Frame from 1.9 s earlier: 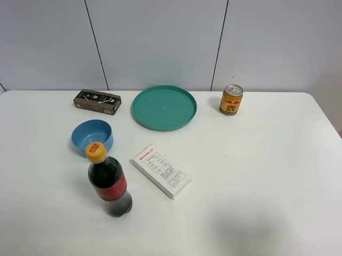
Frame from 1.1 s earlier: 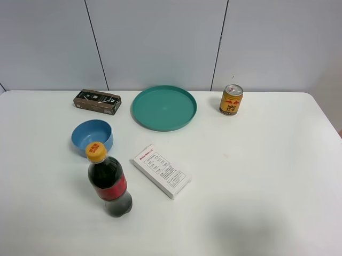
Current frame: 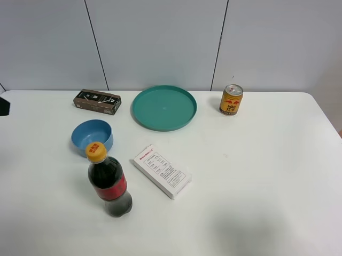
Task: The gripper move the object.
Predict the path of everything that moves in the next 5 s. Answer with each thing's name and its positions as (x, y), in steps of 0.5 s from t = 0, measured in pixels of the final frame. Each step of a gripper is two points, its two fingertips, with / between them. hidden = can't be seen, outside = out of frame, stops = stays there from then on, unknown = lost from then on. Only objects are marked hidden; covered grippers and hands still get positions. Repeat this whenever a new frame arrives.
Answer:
blue bowl: (92, 138) (92, 138) (92, 138) (92, 138) (92, 135) (93, 131) (97, 119) (120, 86) (164, 70) (168, 91) (167, 101)
black robot gripper: (9, 106)/(7, 114) (77, 108)/(68, 112) (87, 119)/(76, 125) (97, 131)/(84, 137) (99, 132)/(88, 138) (97, 128)/(90, 132) (98, 116)/(94, 120) (120, 82)/(117, 86) (164, 63)/(161, 68) (170, 86)/(167, 90) (170, 98)/(166, 101)

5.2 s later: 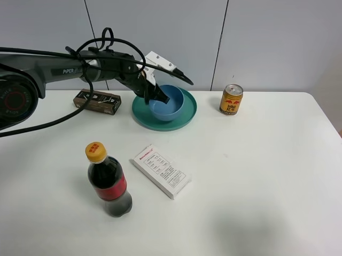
black robot gripper: (169, 100)/(165, 103) (167, 91)/(162, 95) (166, 83)/(158, 87) (125, 40)/(114, 43) (60, 7)/(47, 7) outside outside outside outside outside outside

